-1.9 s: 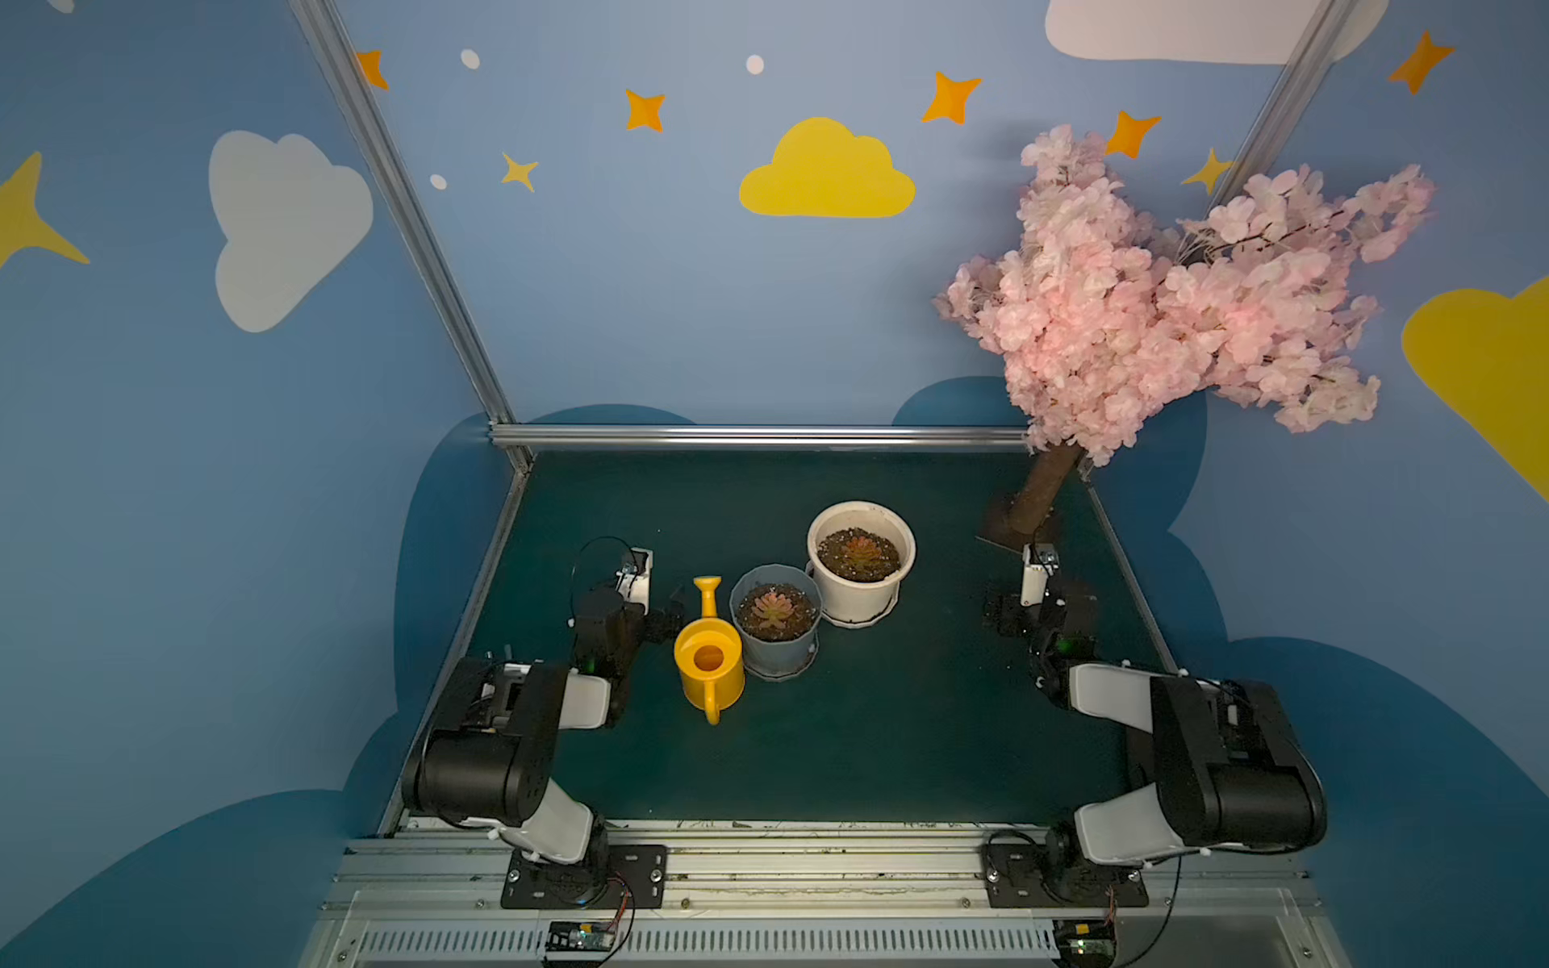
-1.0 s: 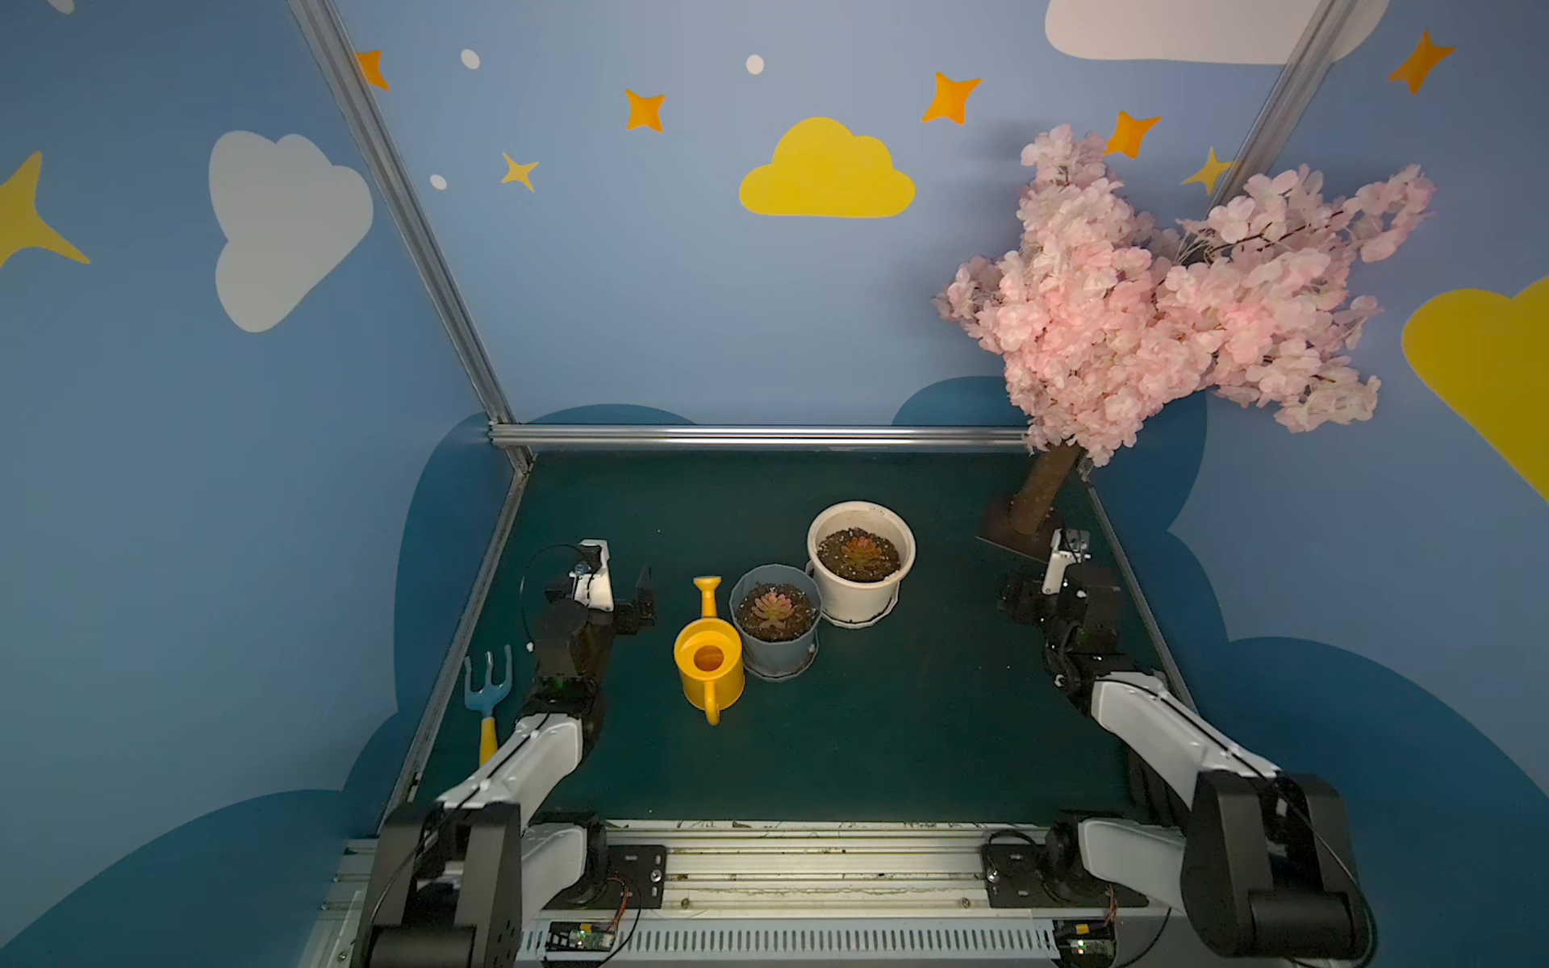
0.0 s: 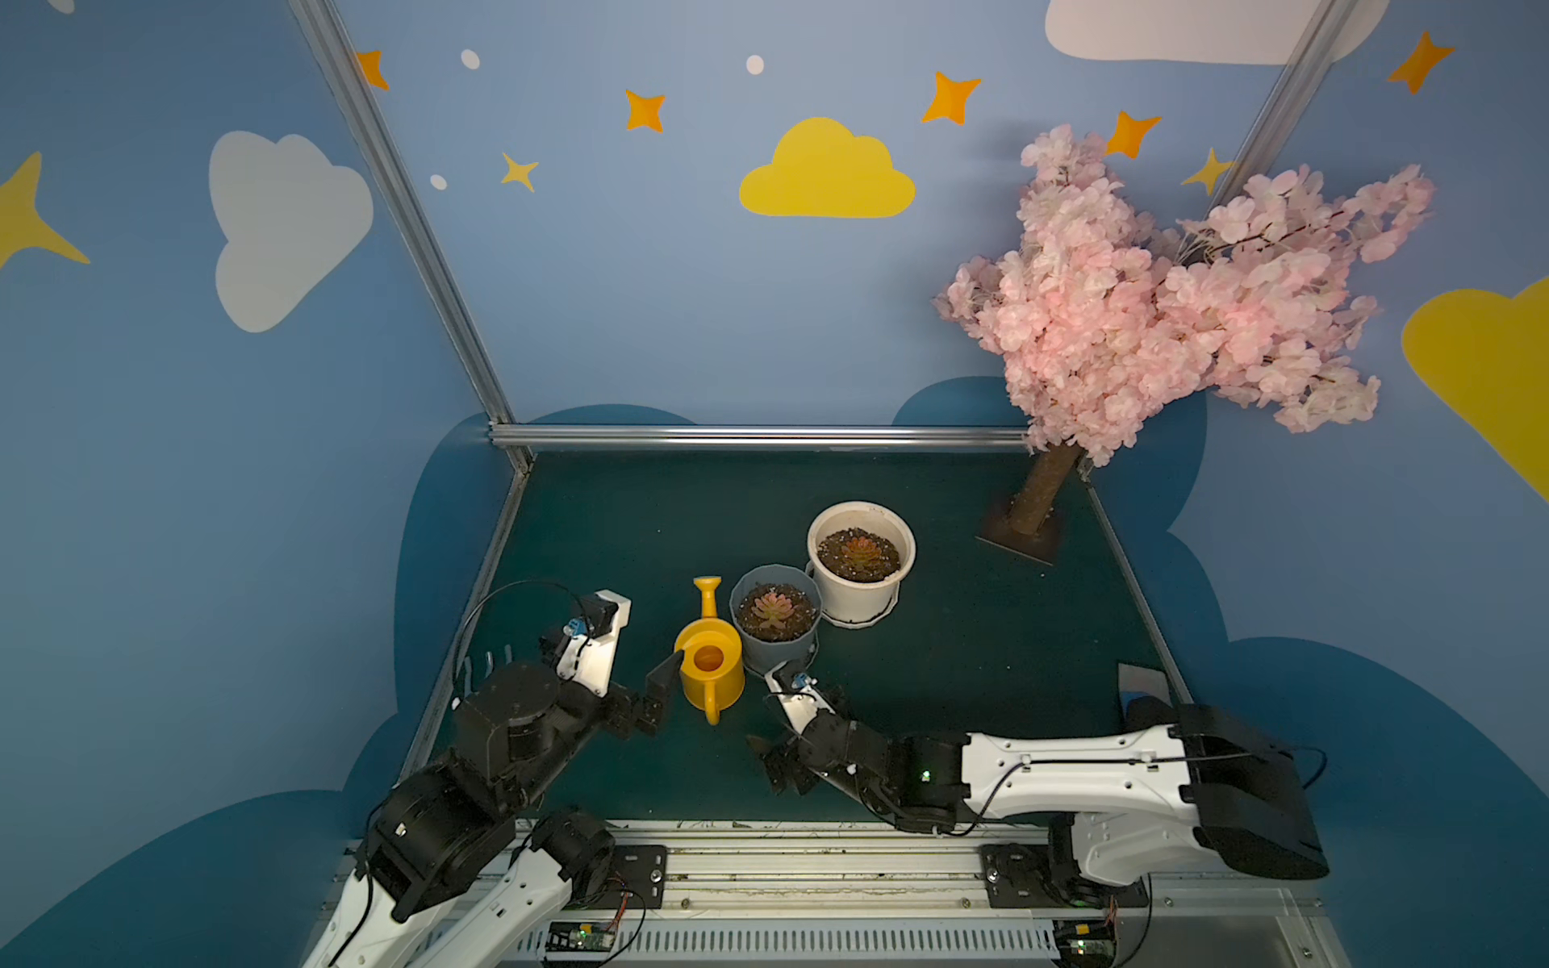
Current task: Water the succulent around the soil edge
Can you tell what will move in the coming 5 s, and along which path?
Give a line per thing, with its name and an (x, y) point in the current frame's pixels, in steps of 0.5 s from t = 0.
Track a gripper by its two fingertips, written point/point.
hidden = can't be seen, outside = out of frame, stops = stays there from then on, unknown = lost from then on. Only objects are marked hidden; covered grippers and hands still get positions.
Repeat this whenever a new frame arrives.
yellow watering can: (709, 658) (709, 658) (703, 650) (707, 653) (750, 658) (862, 629) (879, 642) (869, 644) (859, 633) (849, 625) (835, 620)
left gripper: (678, 649)/(675, 658) (680, 695)/(675, 704) (684, 695)/(679, 704) (687, 697)/(682, 707) (702, 704)/(697, 714) (743, 678)/(738, 687) (744, 673)/(737, 683) (738, 674)/(733, 684) stops
right gripper: (746, 738)/(767, 726) (695, 721)/(719, 709) (693, 703)/(719, 695) (714, 704)/(731, 697) (774, 699)/(789, 687) (888, 668)/(903, 656) (908, 662)/(920, 650) (895, 653)/(907, 641) (882, 638)/(894, 626) (869, 626)/(881, 614) (854, 615)/(867, 603)

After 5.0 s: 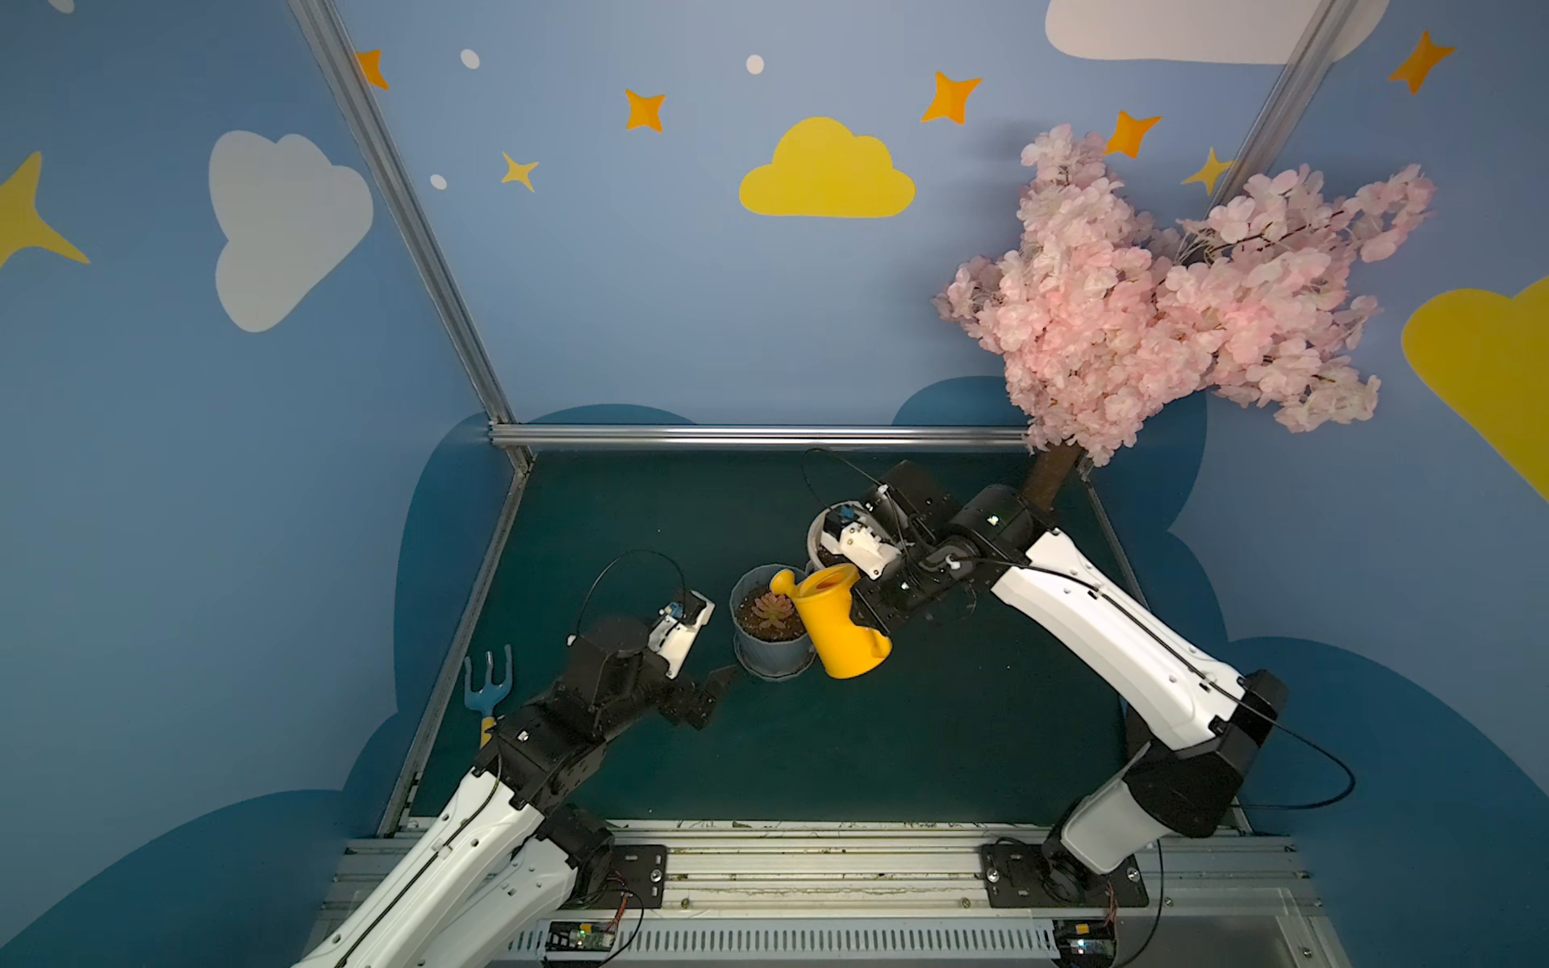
yellow watering can: (835, 620) (825, 617) (821, 622) (815, 627) (811, 632) (815, 640) (820, 647) (830, 654) (837, 661) (846, 663) (853, 665)
right gripper: (854, 615)/(867, 603) (845, 610)/(857, 598) (840, 615)/(852, 603) (835, 620)/(847, 608) (830, 624)/(842, 612) (832, 634)/(844, 622) (840, 642)/(852, 630) (852, 650)/(864, 637) (859, 656)/(871, 644) (867, 660)/(879, 648) (873, 663)/(885, 650)

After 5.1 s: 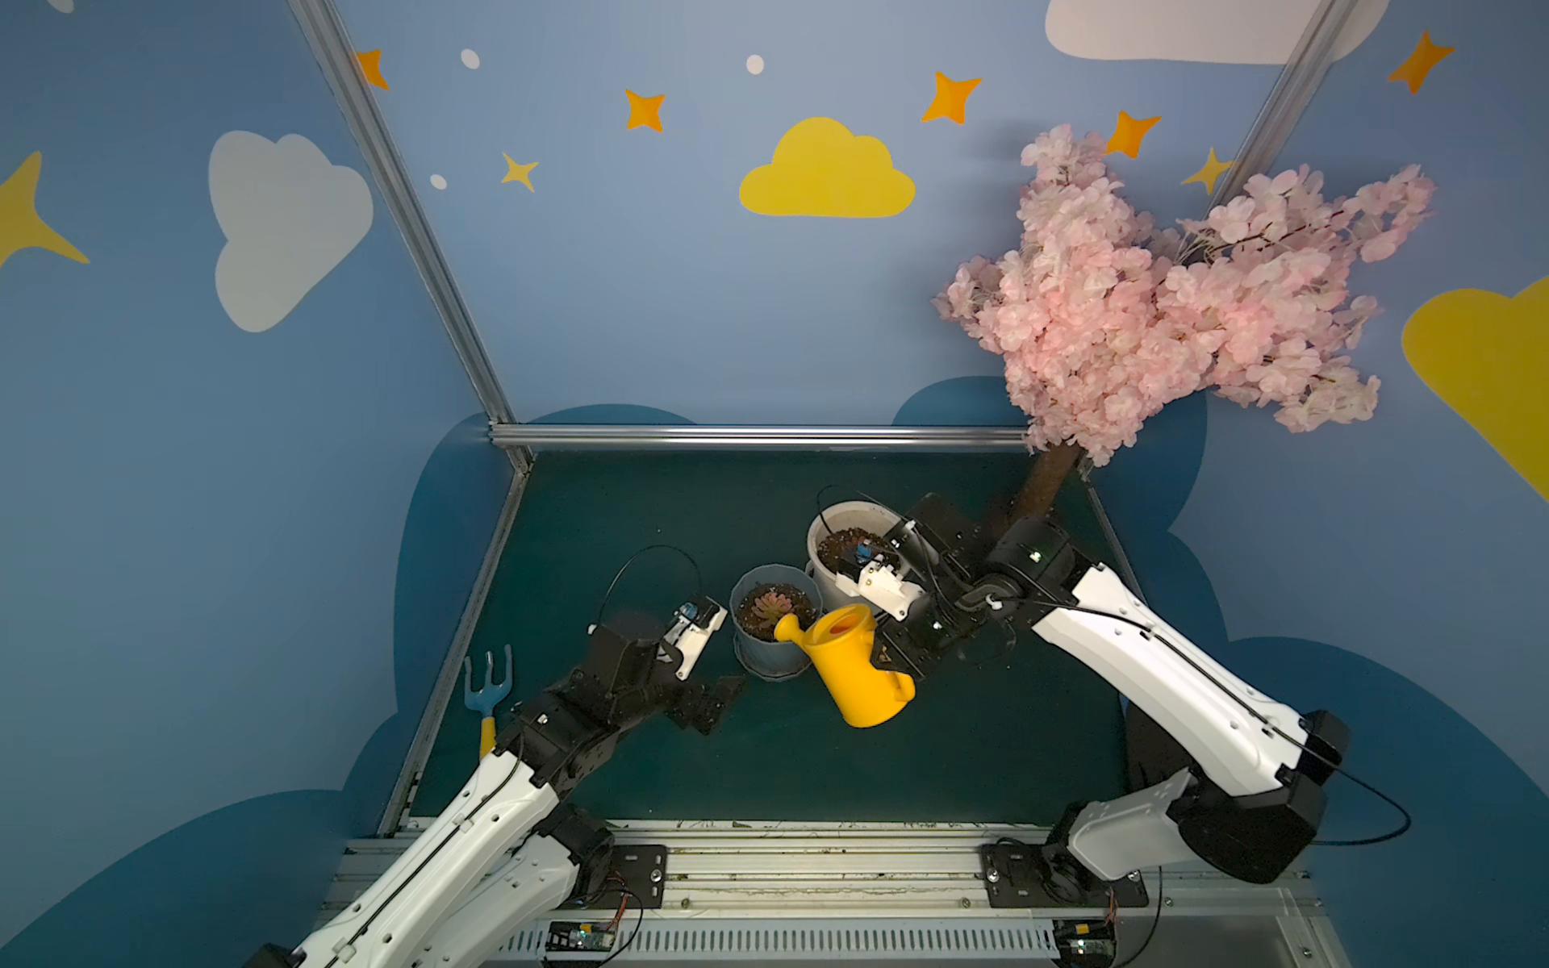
yellow watering can: (854, 665) (859, 663) (864, 658) (869, 656) (865, 646) (861, 637) (858, 630) (850, 620) (841, 614) (832, 611) (824, 611)
right gripper: (874, 663)/(886, 651) (879, 663)/(891, 651) (883, 658)/(895, 646) (886, 653)/(898, 641) (880, 644)/(893, 632) (876, 635)/(888, 623) (872, 627)/(884, 615) (862, 616)/(874, 604) (853, 610)/(865, 598) (844, 607)/(856, 595) (836, 606)/(849, 594)

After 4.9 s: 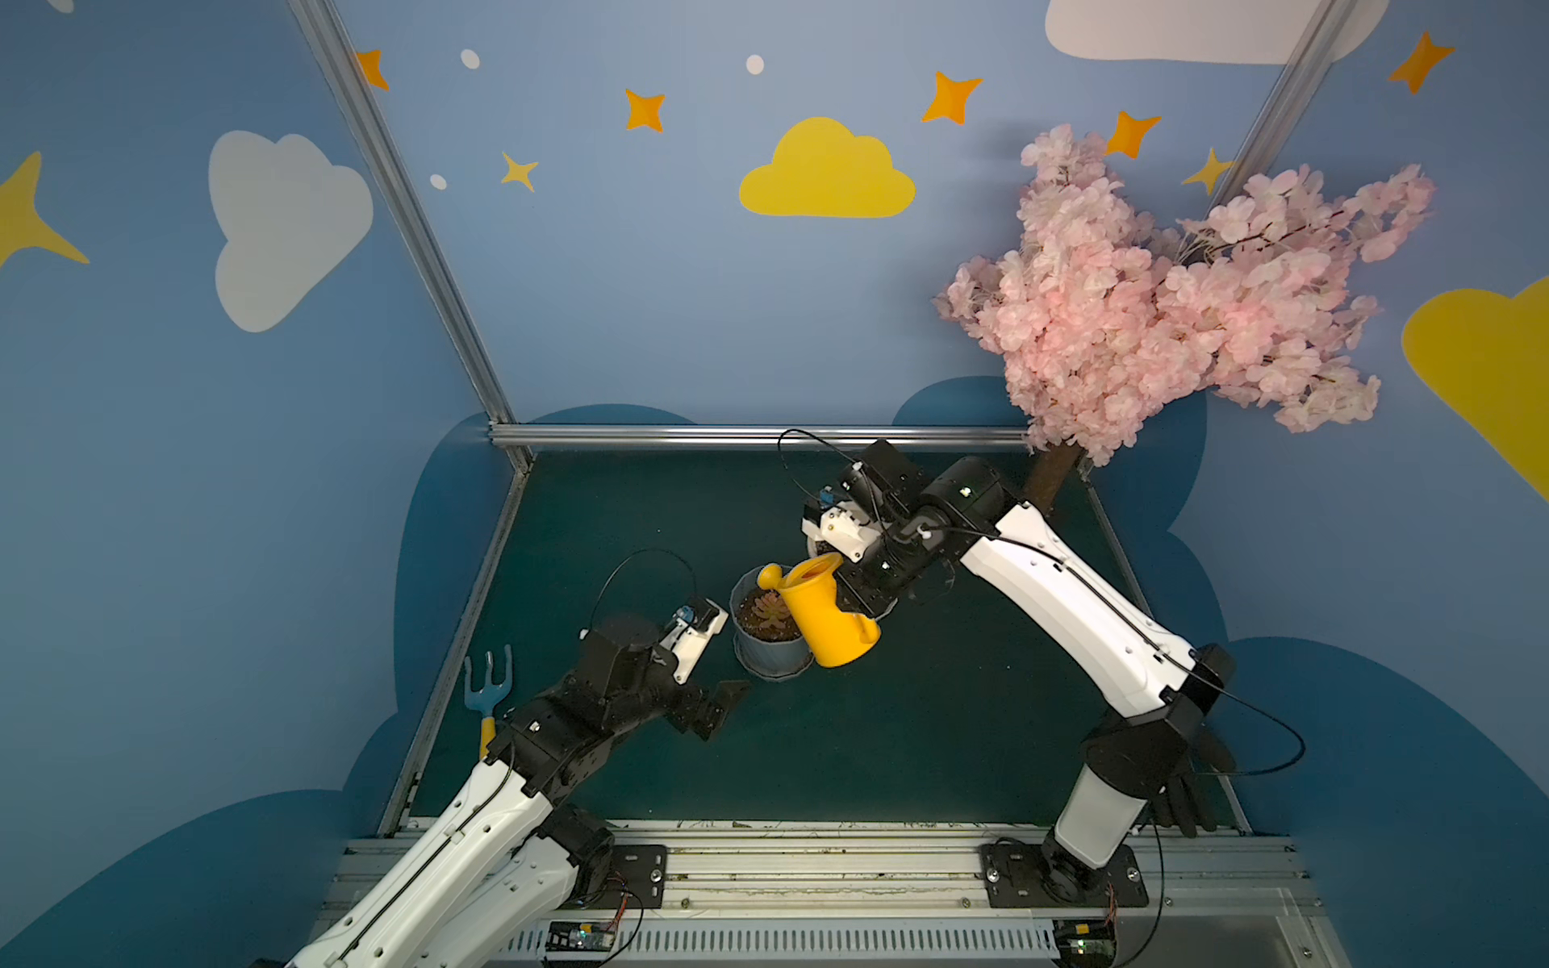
yellow watering can: (825, 610) (818, 615) (813, 620) (813, 632) (818, 641) (829, 647) (840, 653) (852, 657) (863, 658) (864, 651) (866, 632)
right gripper: (837, 605)/(849, 593) (833, 610)/(845, 598) (828, 615)/(840, 603) (829, 627)/(841, 615) (835, 637)/(847, 625) (847, 644)/(859, 632) (859, 651)/(871, 639) (871, 655)/(883, 643) (882, 657)/(894, 645) (887, 661)/(901, 649) (892, 659)/(909, 647)

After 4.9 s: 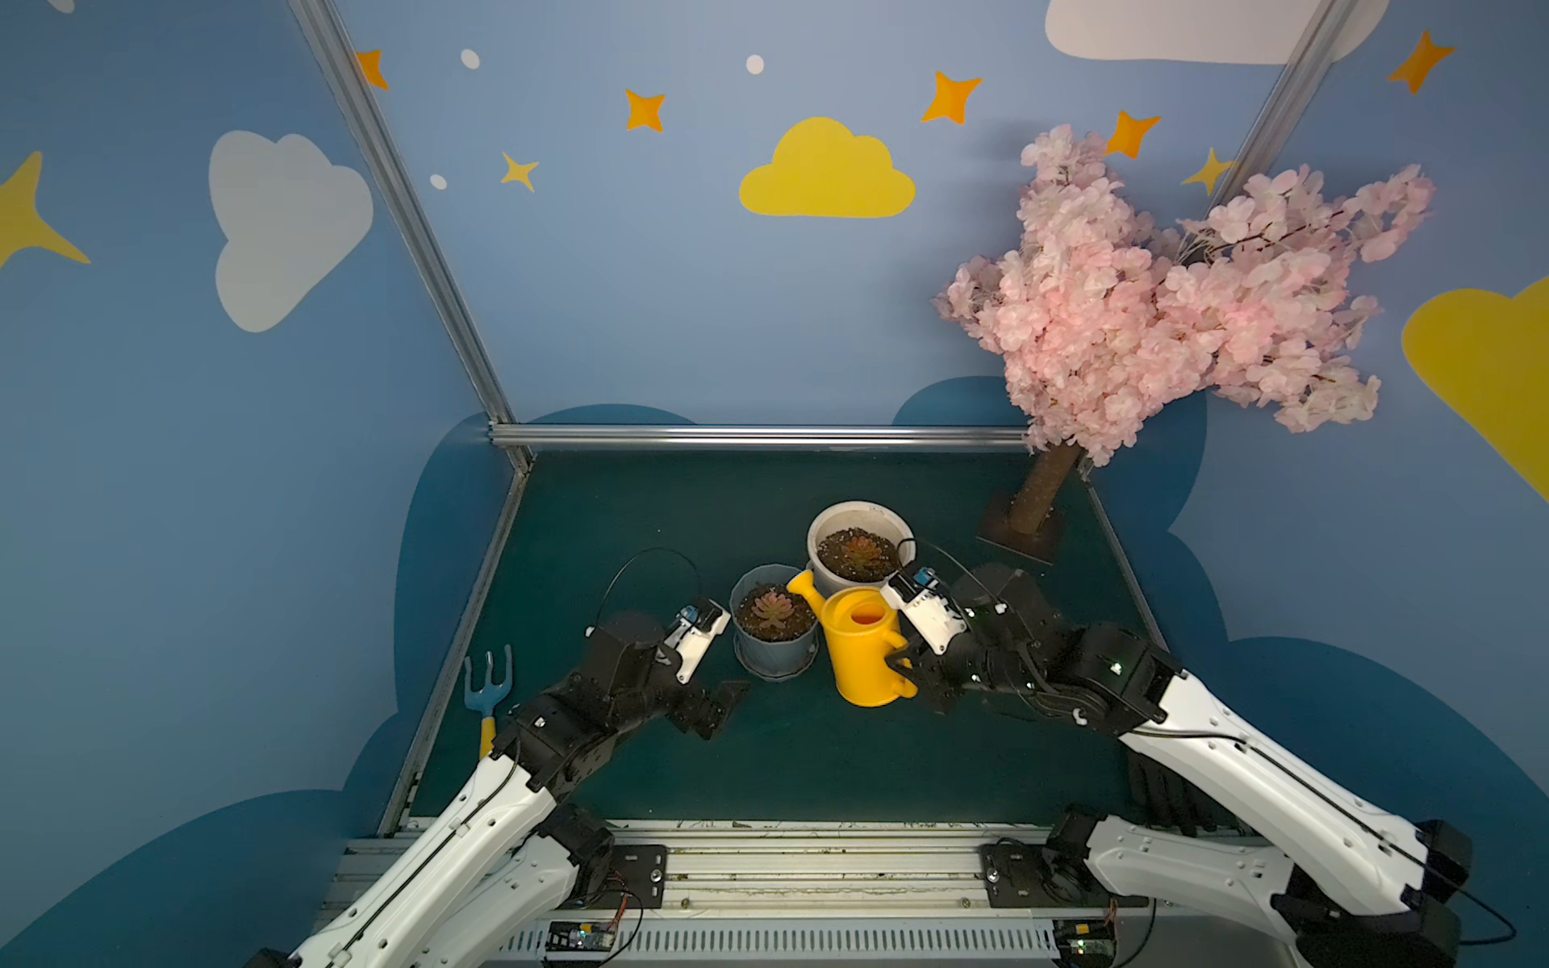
yellow watering can: (862, 641) (881, 593) (933, 553) (940, 562) (939, 572) (937, 572) (929, 567) (919, 560) (911, 555) (898, 556) (889, 560)
left gripper: (753, 680)/(748, 690) (753, 680)/(748, 690) (775, 648)/(770, 659) (801, 614)/(794, 628) (808, 609)/(801, 624) (803, 608)/(795, 622) stops
right gripper: (888, 665)/(905, 653) (905, 634)/(922, 622) (954, 592)/(971, 580) (957, 591)/(974, 579) (954, 591)/(971, 579) (952, 583)/(967, 571) (941, 573)/(956, 561) (929, 561)/(944, 549) (921, 553)/(936, 541) (908, 554)/(923, 542) (900, 559)/(915, 547)

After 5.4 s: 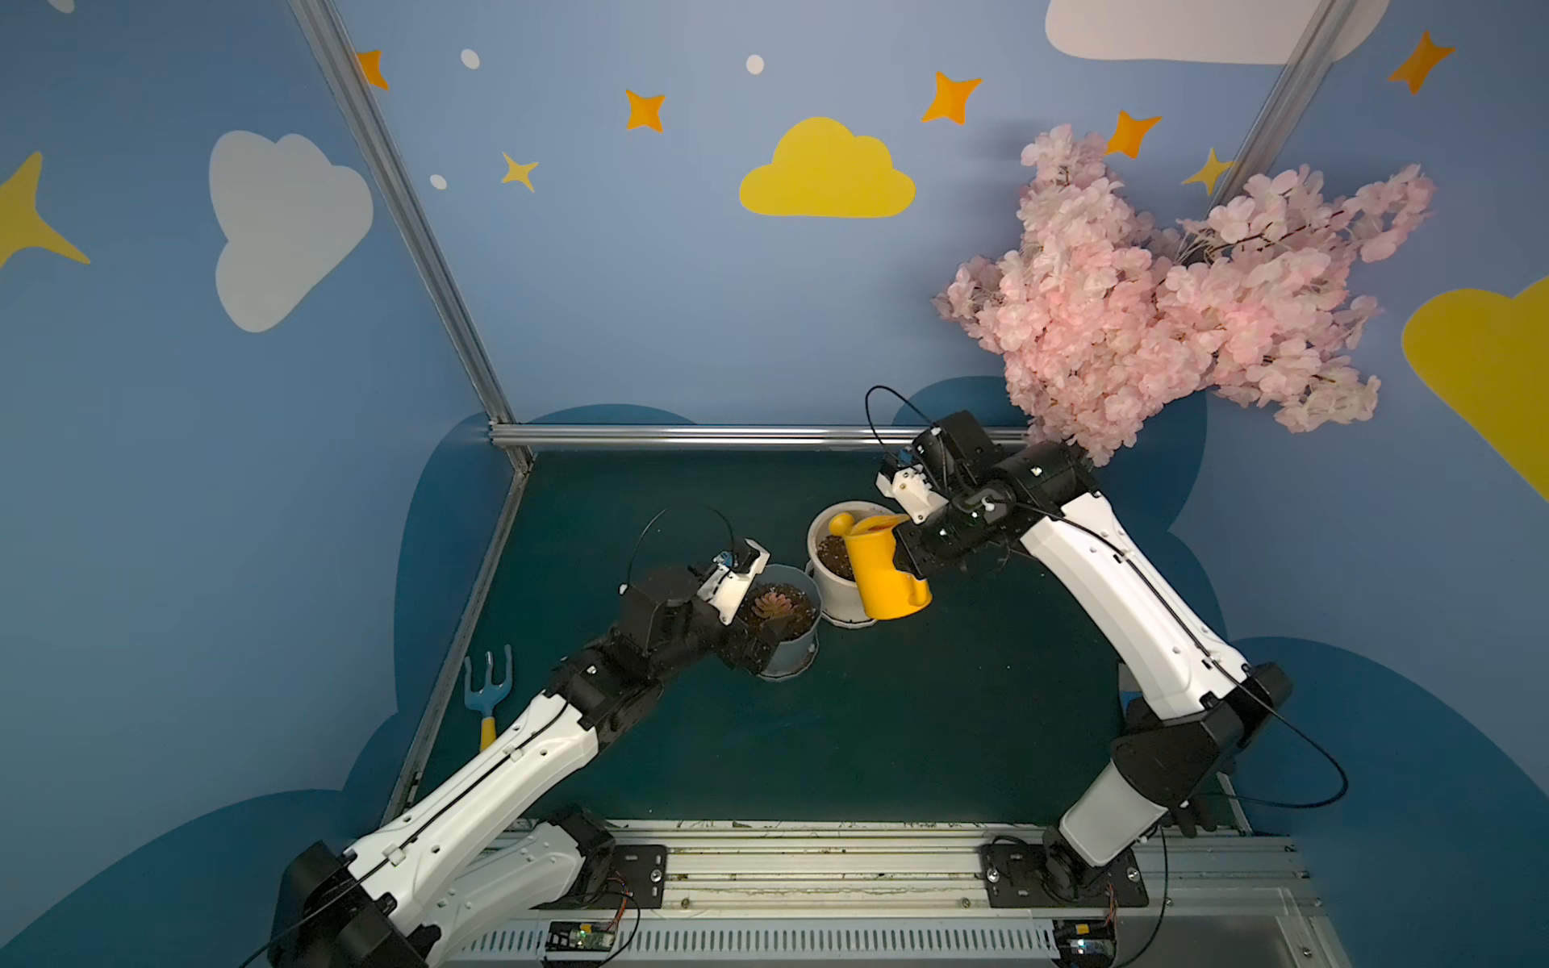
yellow watering can: (883, 564) (879, 569) (876, 576) (879, 584) (881, 590) (885, 595) (890, 598) (894, 602) (899, 604) stops
right gripper: (895, 564)/(910, 552) (891, 566)/(905, 554) (888, 574)/(903, 561) (889, 582)/(904, 570) (894, 587)/(908, 575) (897, 594)/(912, 582) (902, 598)/(916, 586) (906, 602)/(920, 590) (910, 604)/(925, 592) stops

